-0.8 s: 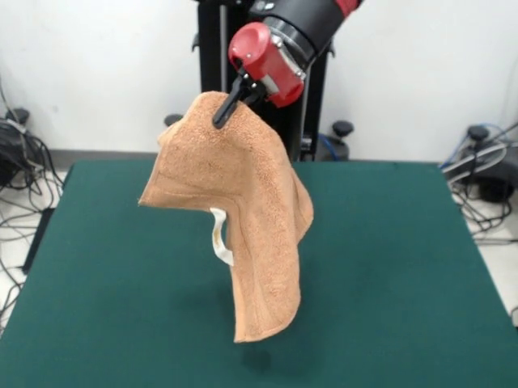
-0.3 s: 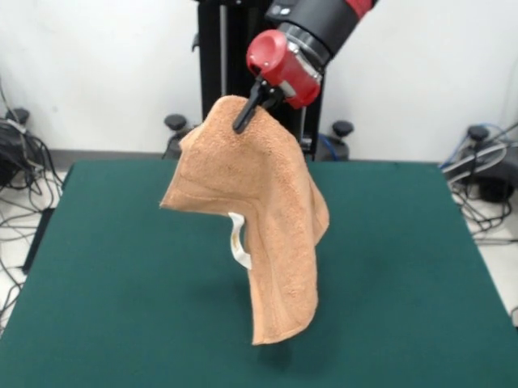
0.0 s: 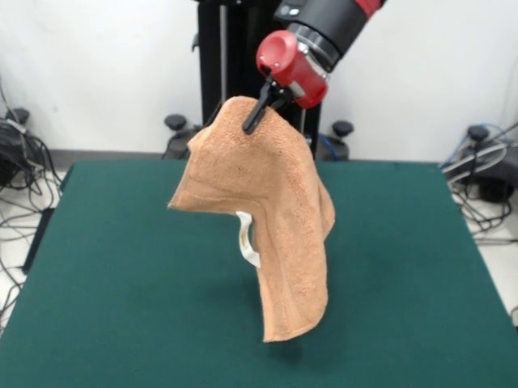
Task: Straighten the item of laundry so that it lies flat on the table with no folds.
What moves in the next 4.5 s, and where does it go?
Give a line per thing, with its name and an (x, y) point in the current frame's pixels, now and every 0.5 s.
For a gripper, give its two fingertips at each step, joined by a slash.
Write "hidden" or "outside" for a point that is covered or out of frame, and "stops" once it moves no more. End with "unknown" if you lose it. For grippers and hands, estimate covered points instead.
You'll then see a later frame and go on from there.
orange towel: (270, 205) (261, 209) (253, 216) (250, 222) (263, 227) (276, 233) (284, 238) (289, 243) (294, 243) (297, 244)
gripper: (256, 137)/(255, 137) (249, 142)/(249, 142) (236, 152)/(236, 152) (227, 161)/(227, 160) (234, 170)/(234, 170) (239, 173)/(238, 173) (248, 180)/(247, 180) (258, 187)/(257, 187) (269, 189)/(268, 189) (272, 189)/(271, 190)

